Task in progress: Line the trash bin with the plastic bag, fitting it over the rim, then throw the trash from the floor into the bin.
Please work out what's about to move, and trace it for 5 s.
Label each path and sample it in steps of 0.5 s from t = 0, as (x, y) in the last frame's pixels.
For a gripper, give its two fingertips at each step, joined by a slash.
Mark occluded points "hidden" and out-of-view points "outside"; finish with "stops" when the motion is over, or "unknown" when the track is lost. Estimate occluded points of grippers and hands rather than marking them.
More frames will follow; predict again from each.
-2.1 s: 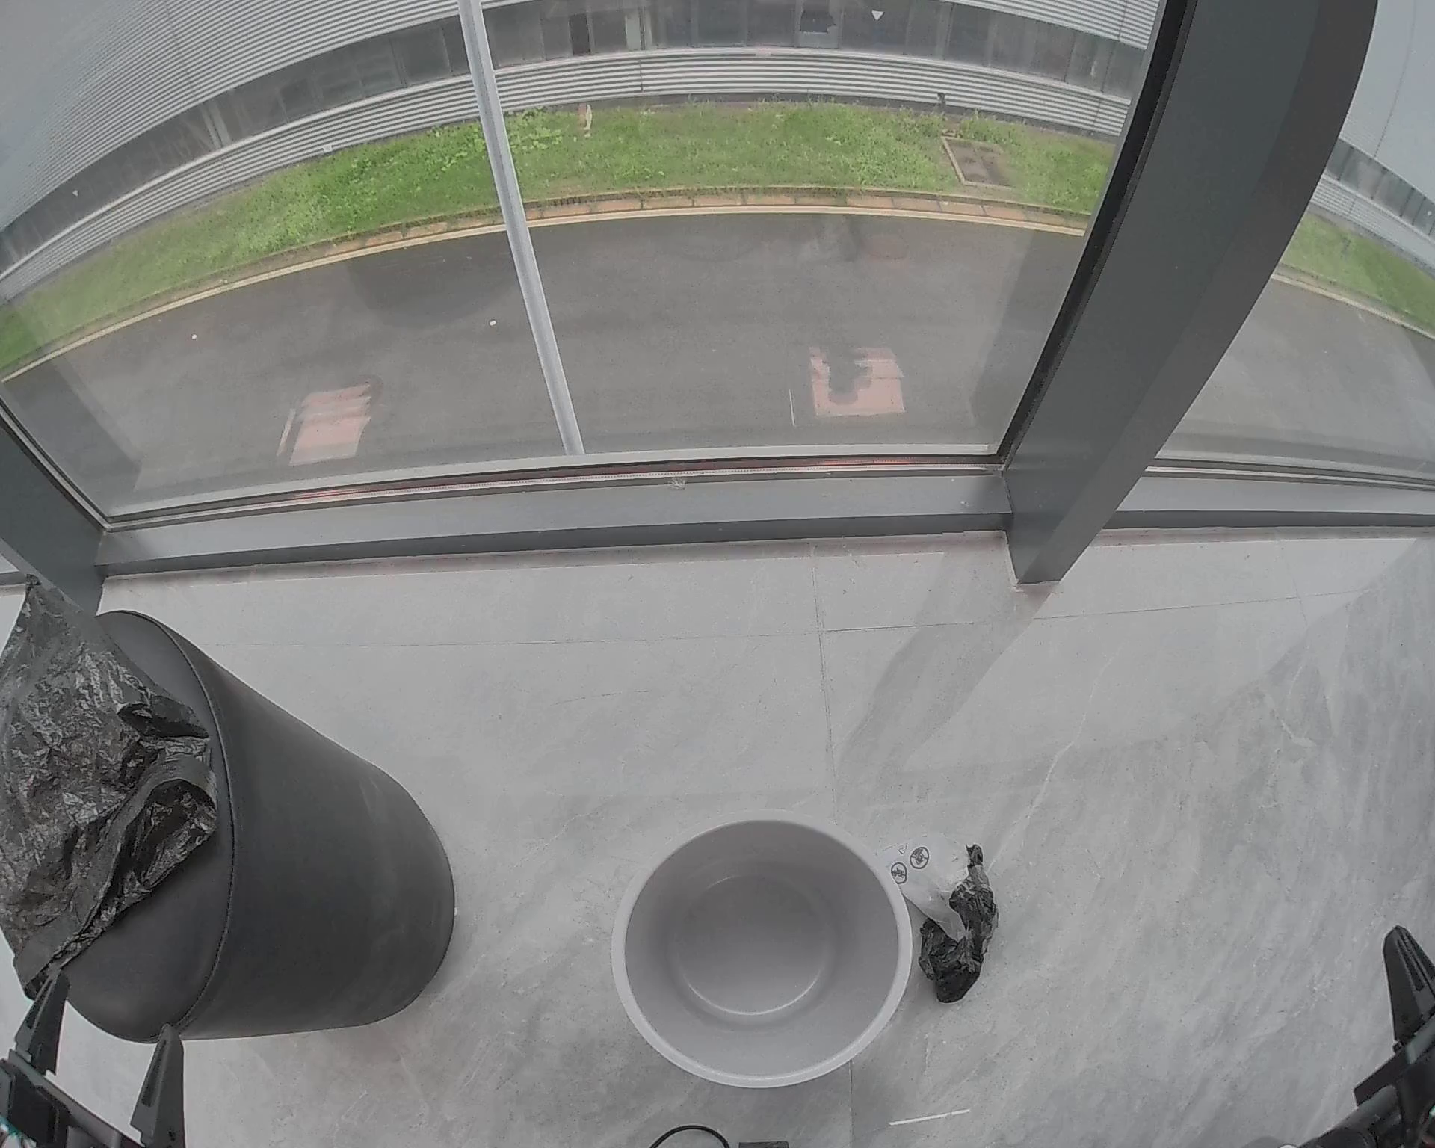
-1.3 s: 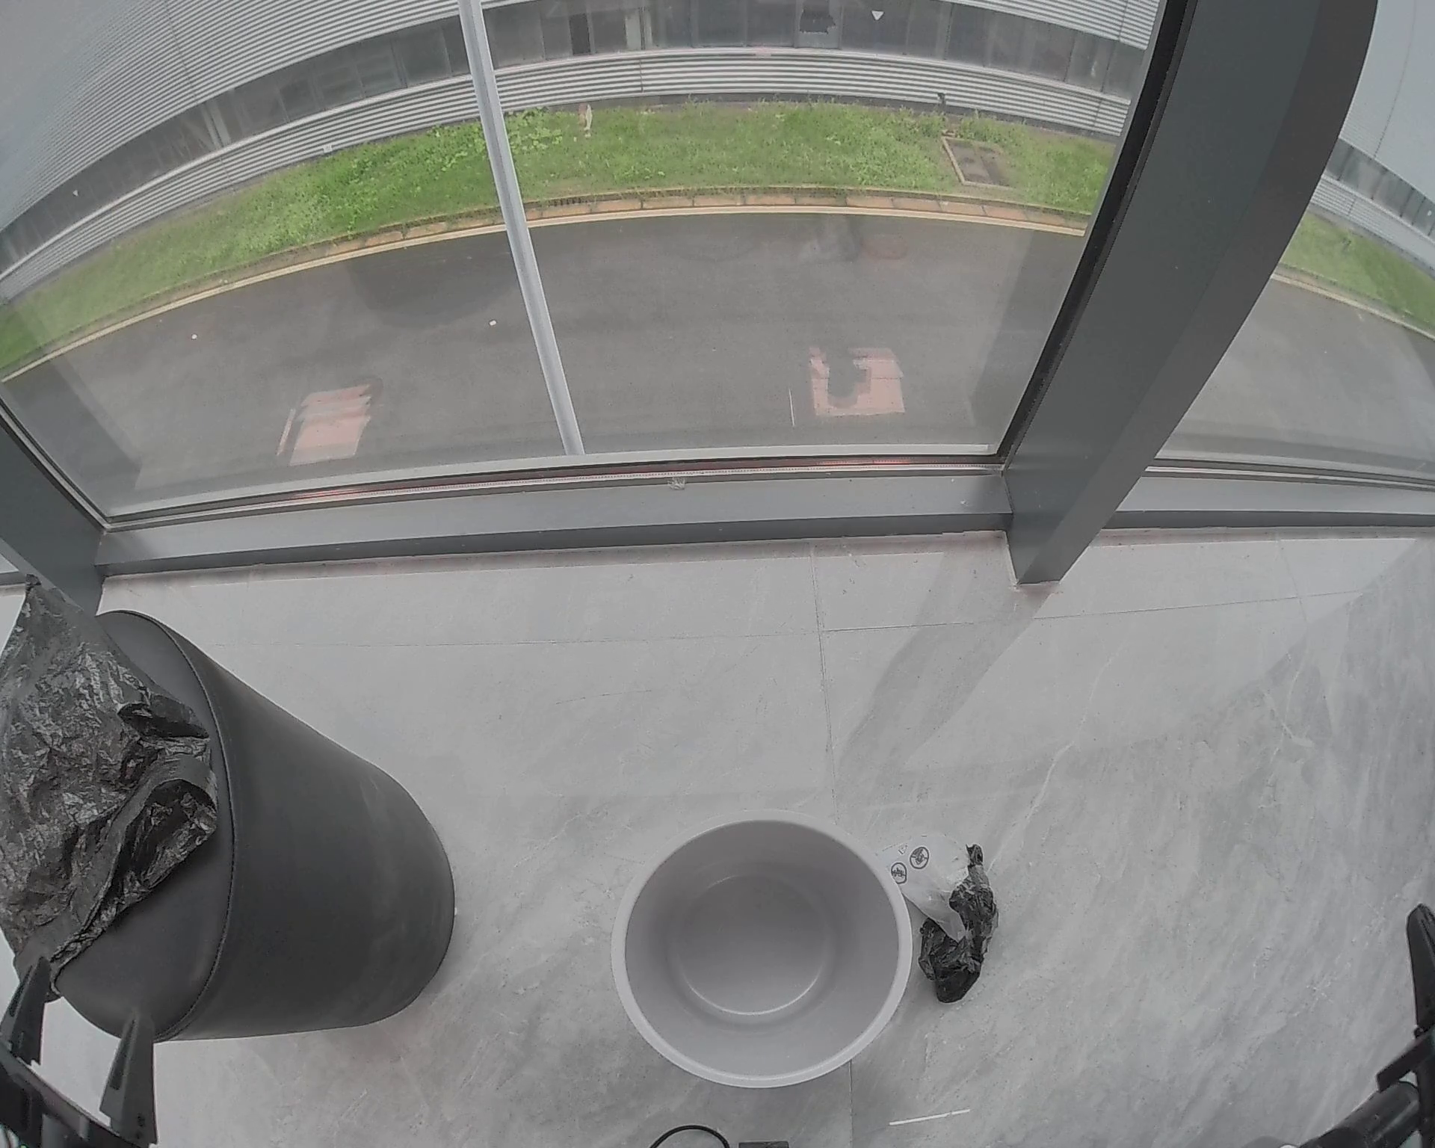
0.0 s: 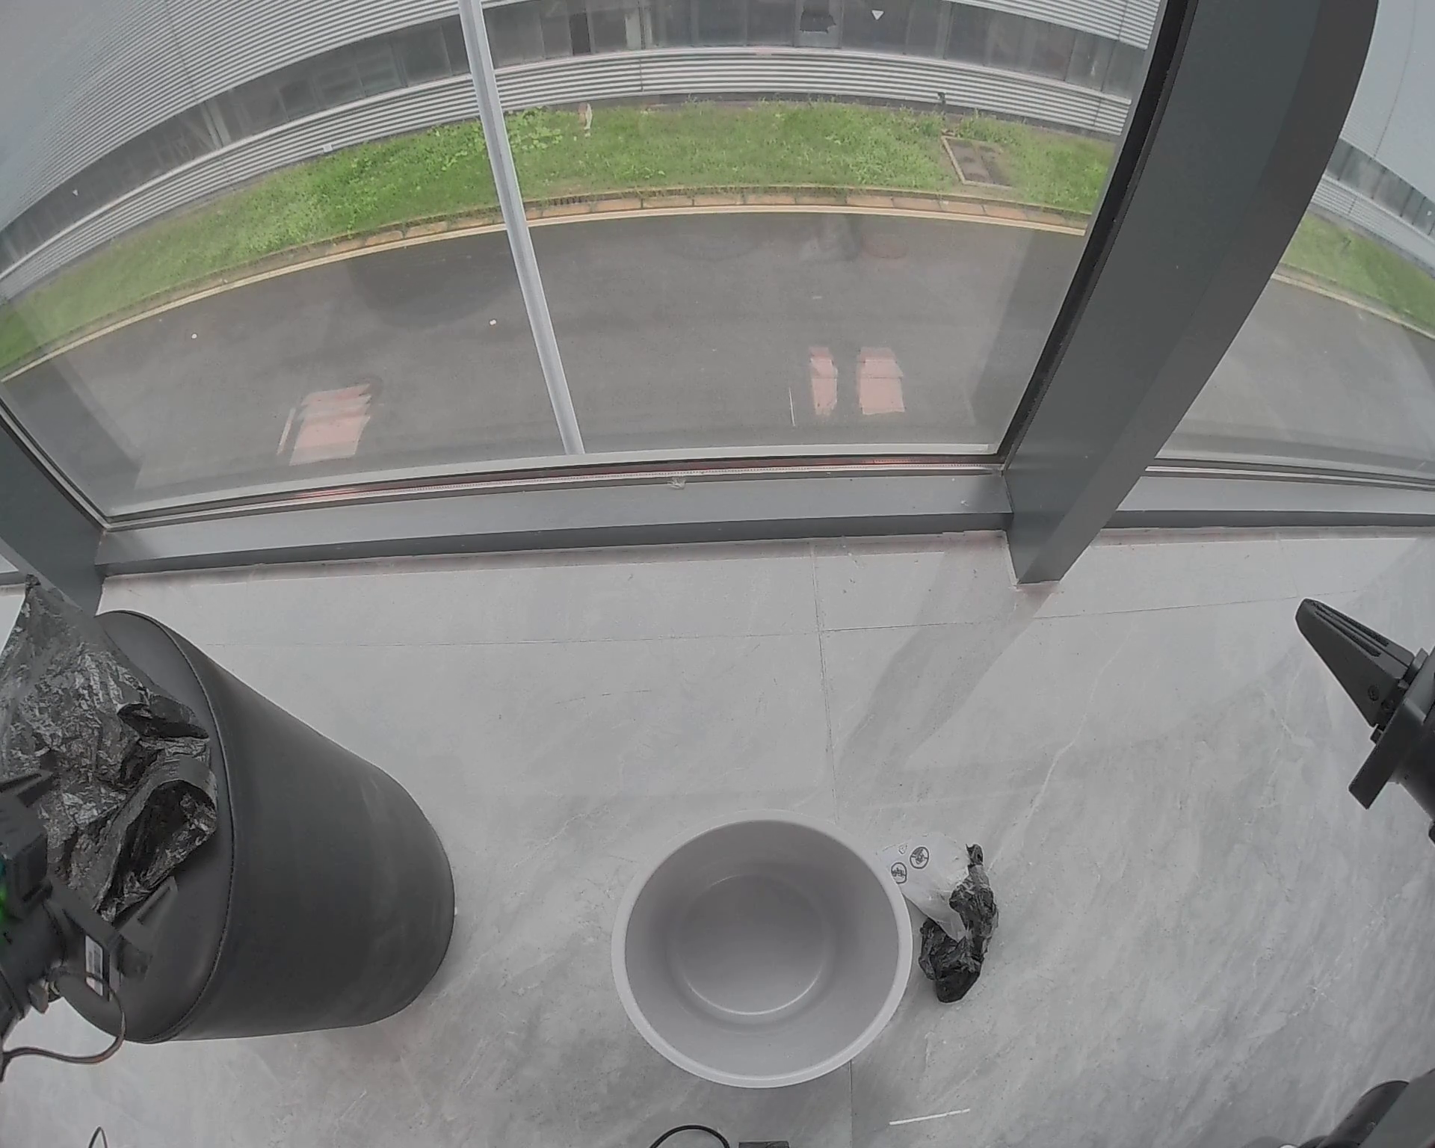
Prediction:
black plastic bin bag: (85, 789) (85, 789) (84, 788) (79, 784) (77, 773) (115, 728) (263, 639) (445, 527) (538, 460) (550, 423) (535, 438)
robot's left gripper: (58, 784)/(172, 886) (79, 729)/(187, 814) (87, 708)/(191, 785) (130, 723)/(141, 731) (106, 687)/(111, 689) (129, 558)/(132, 554) (348, 561)/(346, 552) (486, 471)/(484, 460) (479, 315)/(475, 301) (472, 276)/(469, 263) (471, 290)/(468, 276)
robot's right gripper: (1307, 609)/(1310, 607) (1303, 610)/(1306, 608) (1302, 615)/(1304, 613) (1301, 619)/(1303, 618) (1300, 621)/(1303, 620) (1296, 635)/(1299, 633) (1266, 665)/(1269, 663) (1050, 639)/(1054, 636) (649, 790)/(800, 704) (563, 882)/(706, 784) (540, 789)/(690, 718)

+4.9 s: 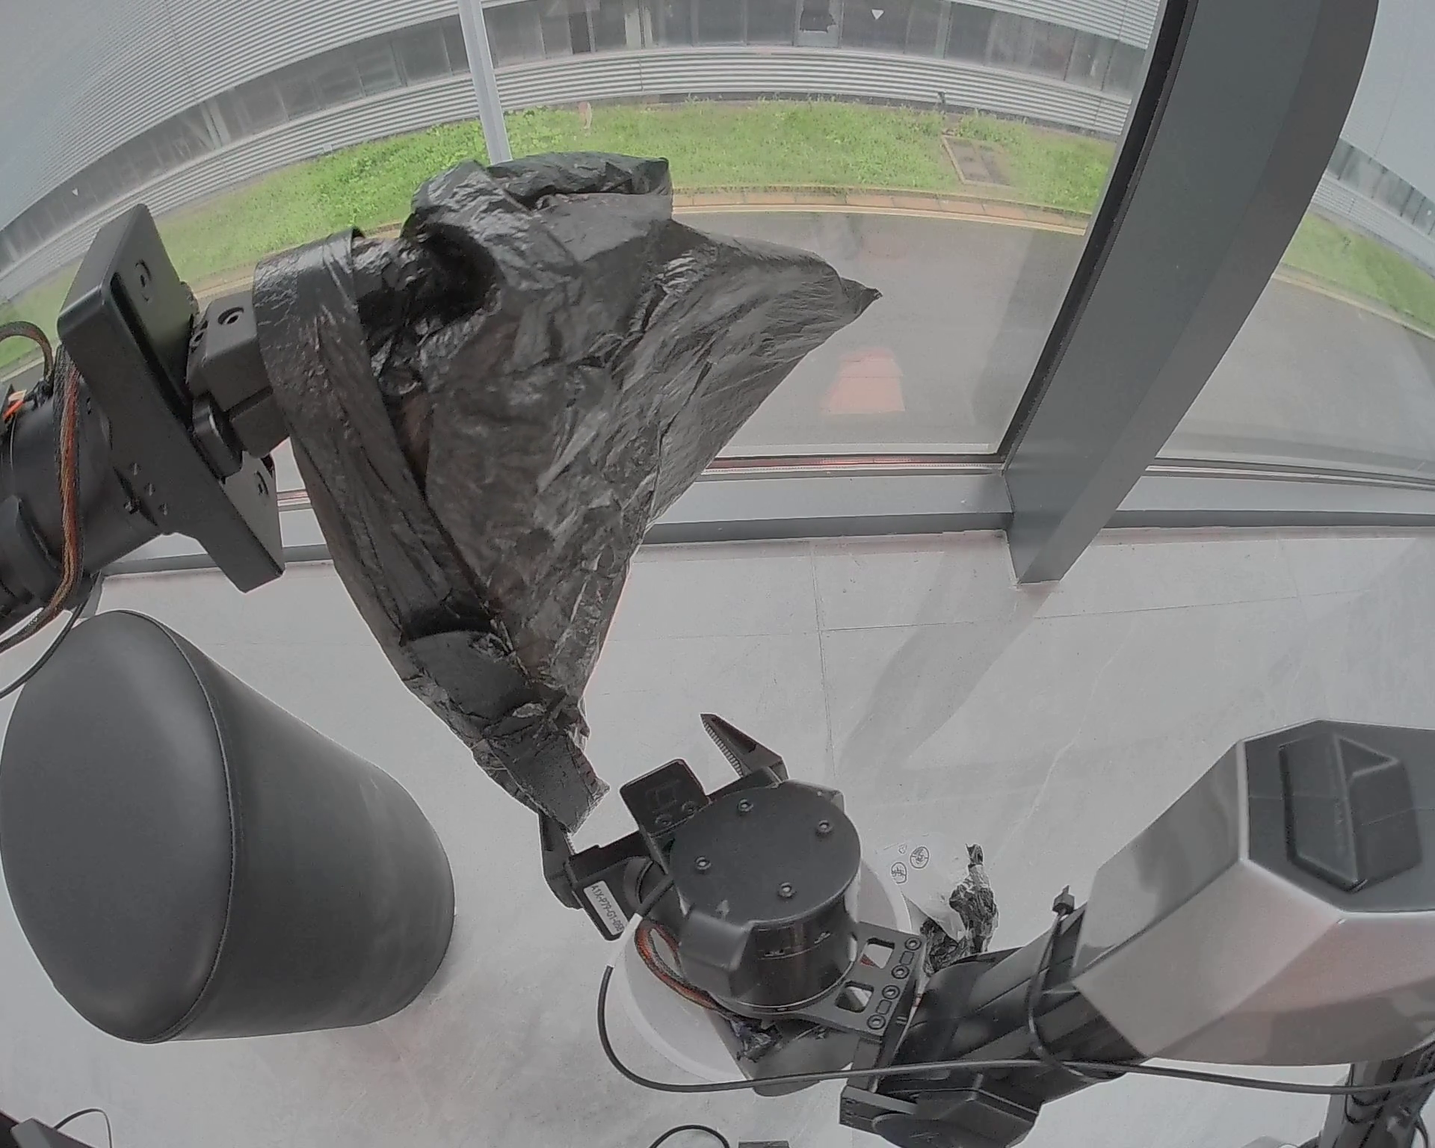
black plastic bin bag: (534, 439) (538, 433) (527, 495) (516, 557) (585, 709) (675, 882) (735, 995) (749, 1015) (748, 1014) (723, 983) (699, 952)
robot's left gripper: (472, 289)/(469, 275) (463, 286)/(460, 272) (463, 285)/(460, 271) (453, 331)/(450, 319) (409, 531)/(409, 527) (429, 728)/(431, 731) (465, 1016)/(468, 1022) (492, 1039)/(495, 1045) (536, 1002)/(538, 1008) (561, 946)/(563, 950) (554, 921)/(556, 924)
robot's right gripper: (551, 798)/(702, 726) (547, 751)/(699, 691) (598, 727)/(662, 703) (657, 785)/(663, 782) (809, 1030)/(812, 1024) (1015, 1061)/(1018, 1055) (1133, 1038)/(1135, 1031) (1088, 1029)/(1091, 1022) (1048, 944)/(1051, 938) (970, 913)/(973, 907) (868, 907)/(872, 903)

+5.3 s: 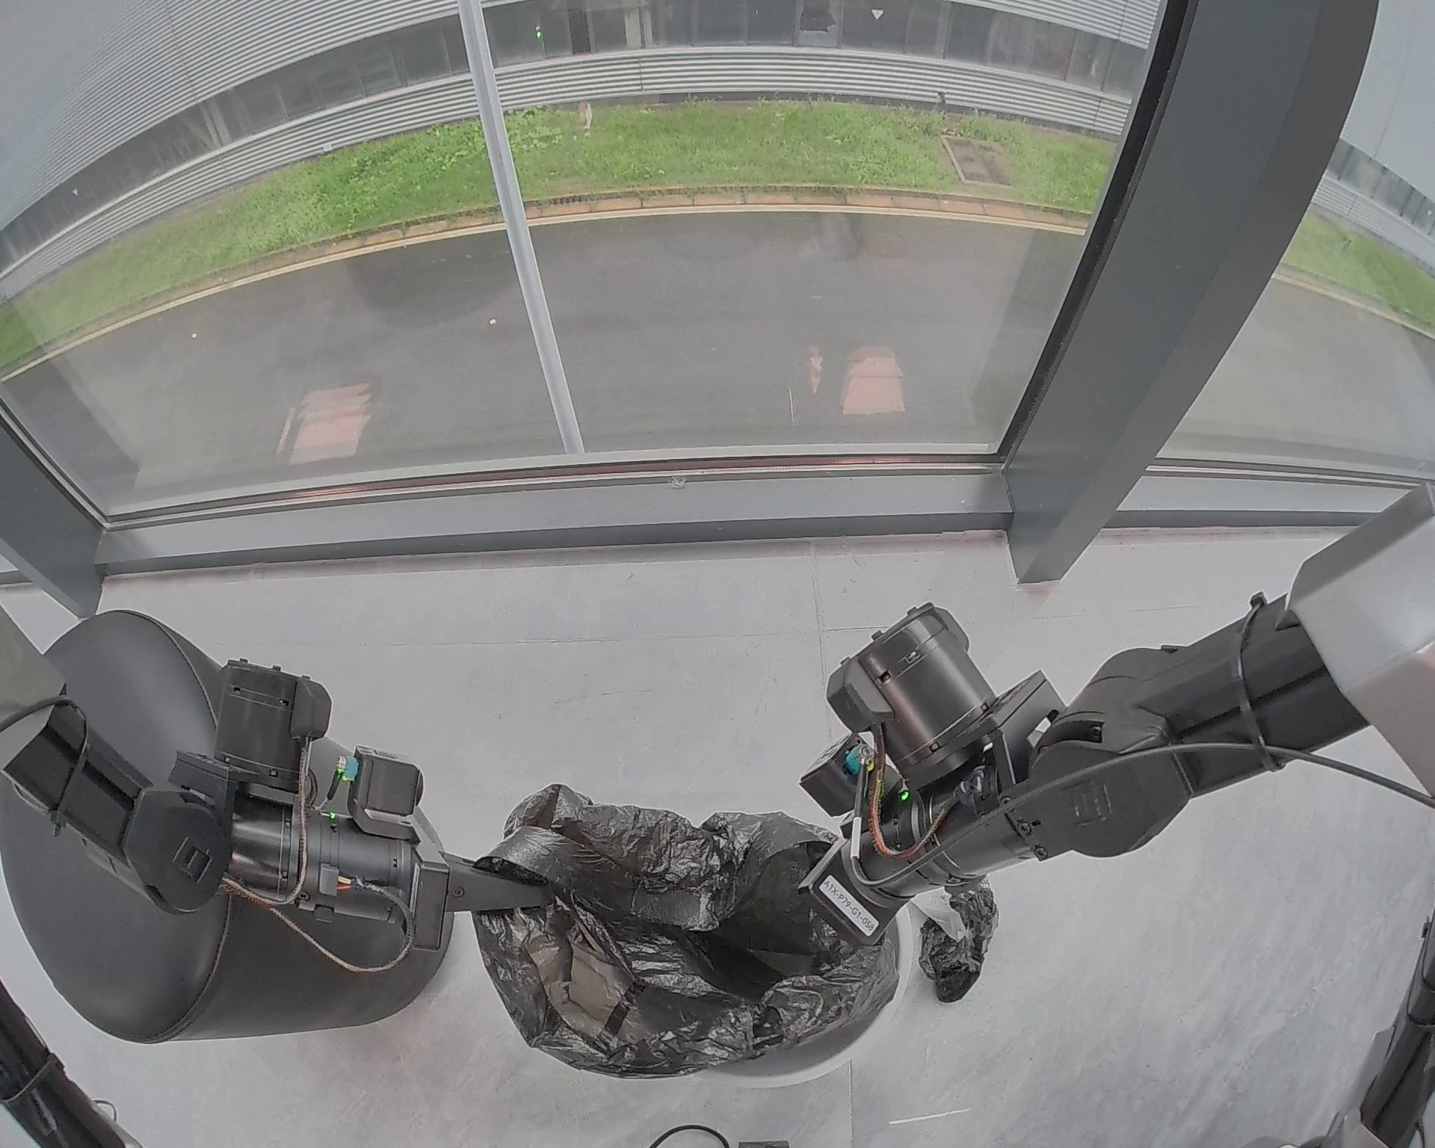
black plastic bin bag: (684, 933) (688, 923) (693, 921) (709, 956) (747, 996) (761, 1010) (753, 1007) (746, 1004) stops
robot's left gripper: (546, 894)/(548, 896) (555, 871)/(558, 873) (572, 873)/(575, 874) (589, 963)/(591, 965) (665, 1049)/(667, 1052) (674, 1075)/(676, 1078) (676, 1059)/(679, 1062) stops
robot's right gripper: (816, 877)/(819, 873) (800, 858)/(804, 855) (816, 847)/(820, 843) (860, 909)/(863, 905) (913, 966)/(916, 963) (921, 990)/(924, 986) (893, 1041)/(973, 965) (835, 1012)/(925, 921) (757, 1025)/(835, 929) (729, 1025)/(805, 933) (723, 971)/(812, 887)

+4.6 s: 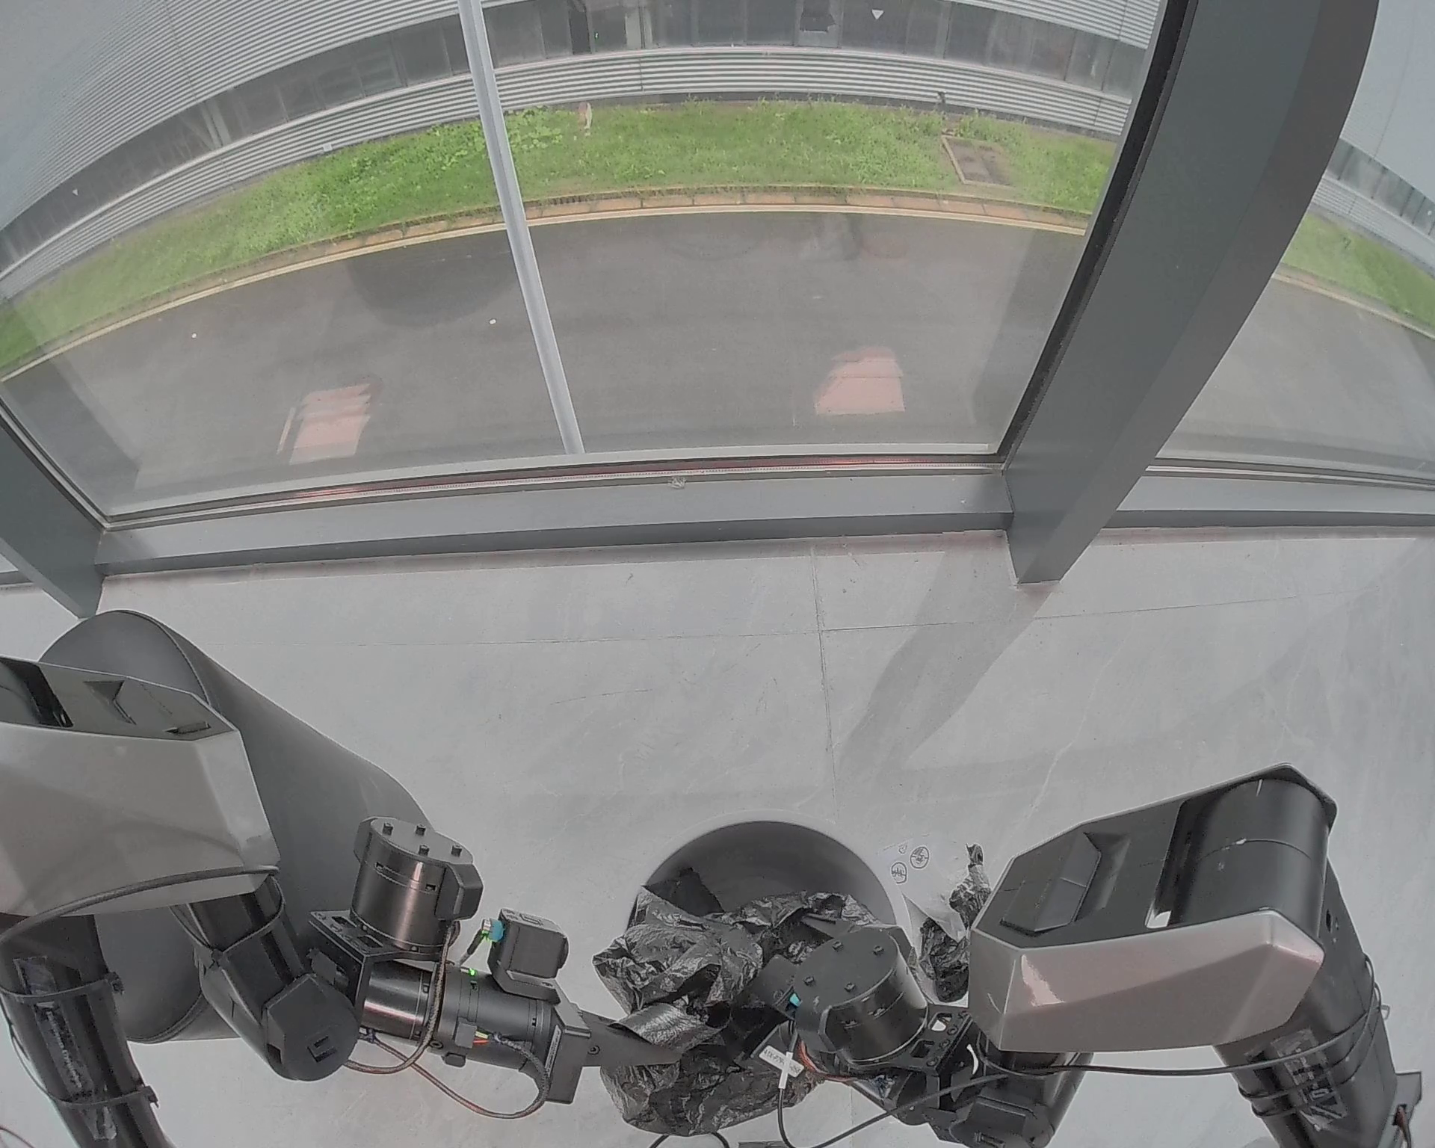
black plastic bin bag: (749, 1004) (743, 997) (738, 993) (735, 993) (735, 993) (732, 992) (733, 985) (735, 971) (744, 955) (748, 936) (744, 929)
robot's left gripper: (675, 1054)/(677, 1057) (672, 1051)/(674, 1053) (662, 1026)/(664, 1029) (644, 1014)/(647, 1016) (645, 1009)/(648, 1011) (645, 1008)/(648, 1011) (645, 1006)/(648, 1009) (645, 1007)/(648, 1009) (647, 990)/(650, 992) (644, 935)/(647, 937) (618, 901)/(622, 902)
robot's right gripper: (725, 1011)/(803, 922) (733, 973)/(823, 888) (791, 983)/(887, 894) (792, 983)/(889, 890) (716, 1016)/(805, 926) (696, 958)/(788, 879) (766, 933)/(868, 861) (773, 839)/(888, 781) (792, 802)/(908, 751) (802, 781)/(915, 734) (792, 777)/(905, 733)

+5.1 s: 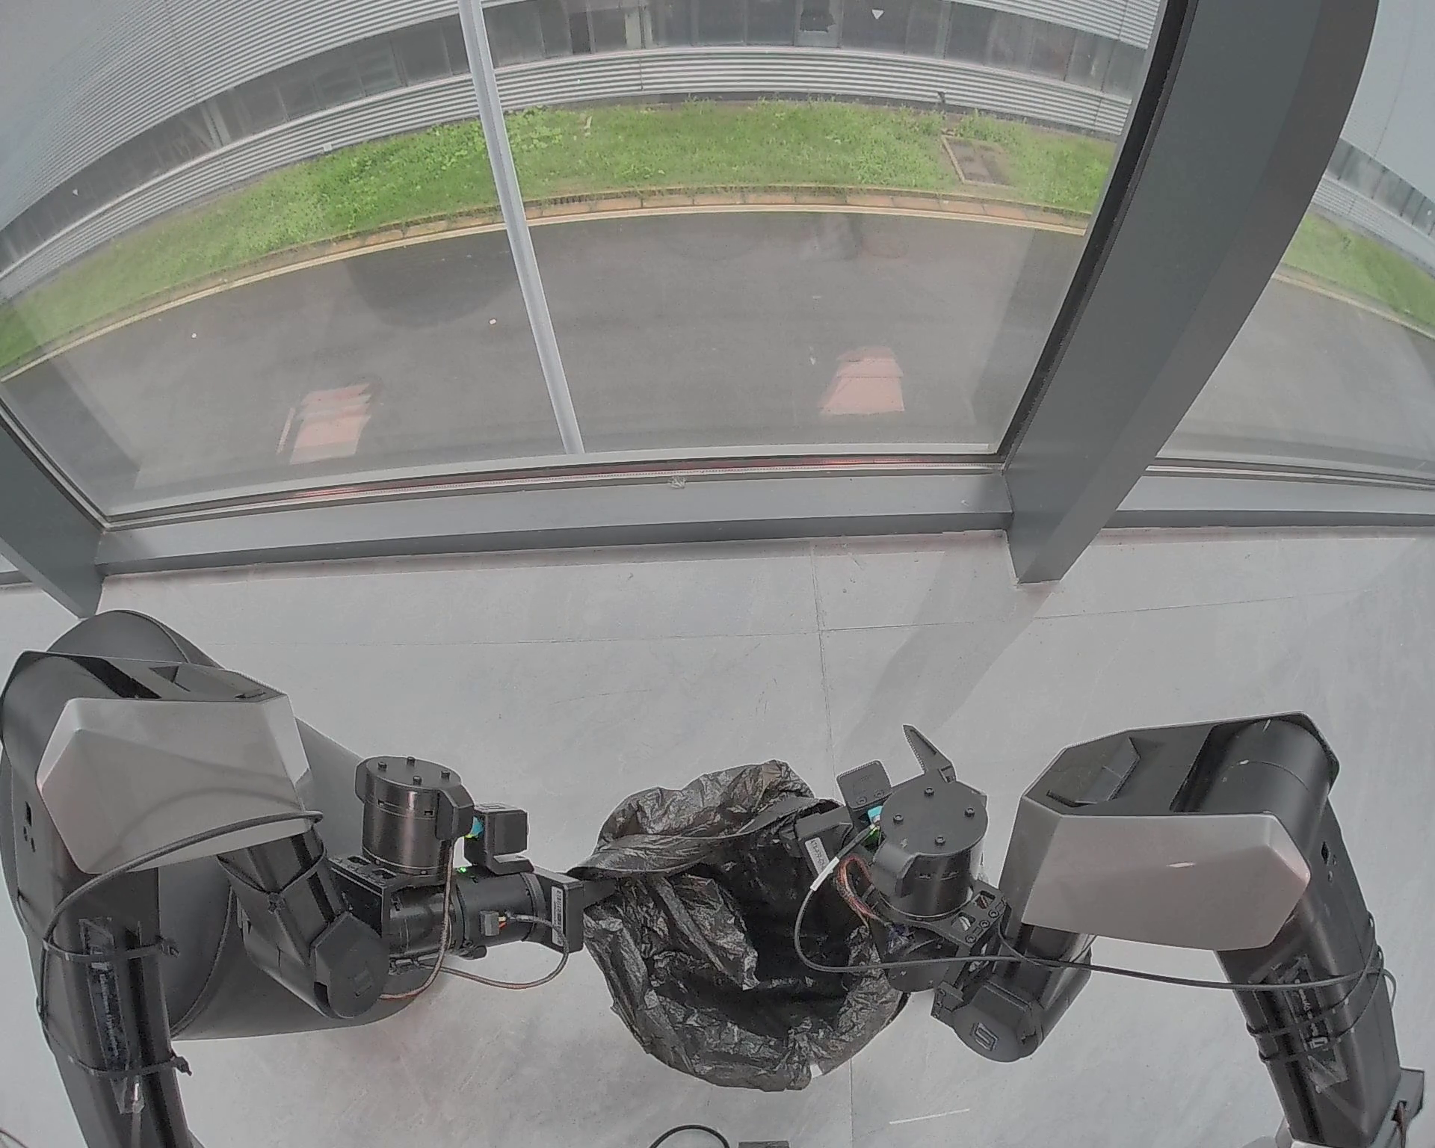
black plastic bin bag: (742, 928) (747, 928) (735, 919) (749, 921) (751, 921) (749, 919) (751, 919) (746, 921) (755, 922) (772, 923) (789, 923)
gray round trash bin: (753, 940) (756, 942) (744, 934) (756, 937) (758, 937) (758, 937) (758, 937) (755, 937) (761, 937) (775, 937) (788, 937)
robot's left gripper: (610, 889)/(614, 890) (616, 888)/(620, 890) (604, 883)/(609, 884) (608, 884)/(613, 885) (606, 897)/(614, 899) (559, 856)/(663, 888) (548, 817)/(654, 841) (539, 813)/(640, 831) (523, 815)/(621, 830) (542, 845)/(639, 862) (567, 859)/(665, 880)
robot's right gripper: (792, 777)/(904, 734) (801, 779)/(912, 737) (804, 773)/(914, 734) (806, 768)/(918, 732) (805, 768)/(917, 732) (804, 764)/(917, 728) (803, 767)/(915, 731) (804, 772)/(915, 737) (804, 778)/(915, 743) (815, 767)/(925, 734) (830, 754)/(937, 726)

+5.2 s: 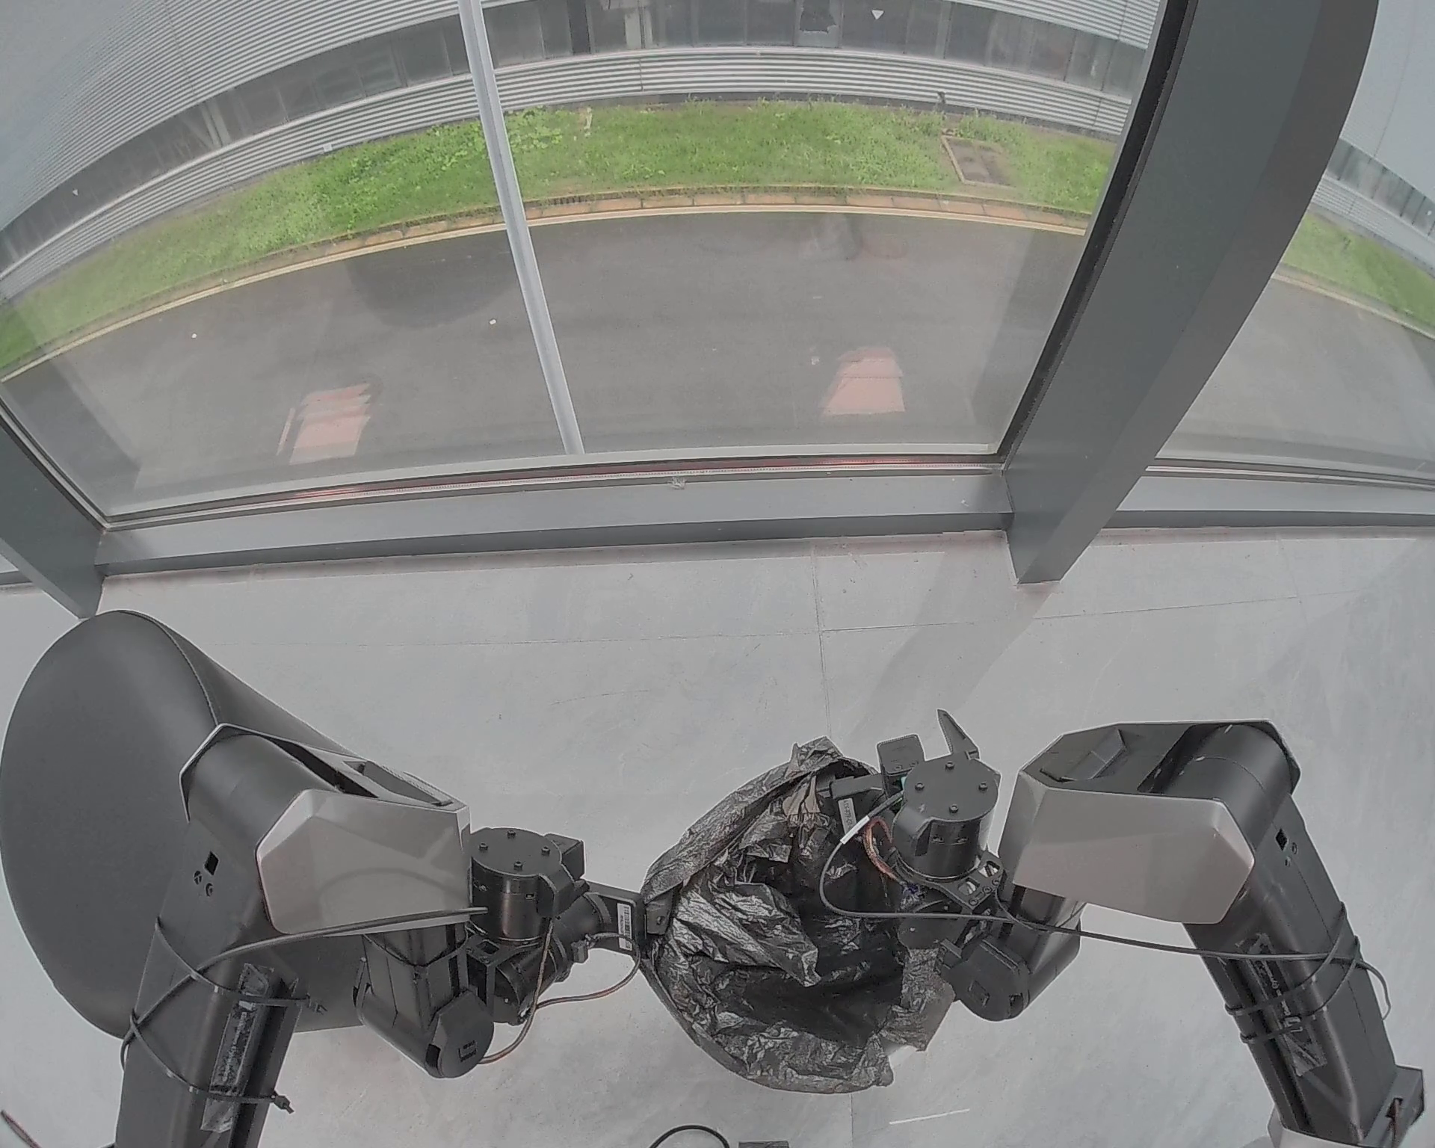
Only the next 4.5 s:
black plastic bin bag: (796, 924) (824, 935) (822, 957) (822, 963) (823, 964) (823, 960) (815, 950) stops
gray round trash bin: (794, 937) (822, 945) (822, 965) (821, 969) (821, 969) (821, 969) (814, 961) stops
robot's left gripper: (577, 864)/(675, 886) (593, 874)/(691, 896) (603, 884)/(702, 906) (602, 895)/(701, 919) (605, 891)/(705, 915) (596, 889)/(698, 915) (591, 878)/(696, 906) (568, 851)/(679, 881) stops
robot's right gripper: (835, 751)/(941, 725) (834, 764)/(939, 735) (823, 784)/(932, 748) (837, 826)/(945, 776) (833, 818)/(942, 766) (821, 818)/(934, 764) (826, 816)/(940, 762) (829, 830)/(945, 769) (811, 905)/(915, 834) (778, 828)/(884, 763)

